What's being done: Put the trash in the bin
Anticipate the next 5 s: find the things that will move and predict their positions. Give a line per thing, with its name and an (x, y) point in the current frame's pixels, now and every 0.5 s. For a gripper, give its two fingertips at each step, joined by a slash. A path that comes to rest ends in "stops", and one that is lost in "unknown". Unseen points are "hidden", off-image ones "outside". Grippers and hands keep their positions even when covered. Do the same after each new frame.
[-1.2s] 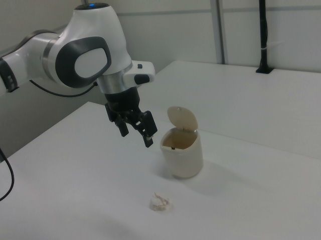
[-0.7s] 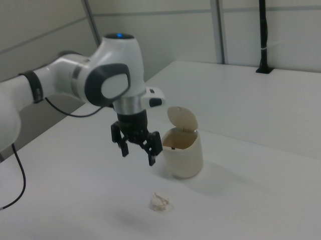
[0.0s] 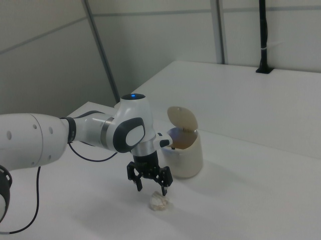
crumpled white paper: (160, 202) (162, 193) (165, 184) (170, 166) (177, 140) hidden hidden hidden hidden hidden hidden
gripper: (164, 193)/(141, 189) (166, 201)/(147, 198) (166, 196)/(158, 195) (179, 149)/(171, 148) (184, 131)/(172, 128) (182, 132)/(163, 126) (163, 142)/(144, 135) (147, 145)/(128, 134) (149, 145)/(130, 133) stops

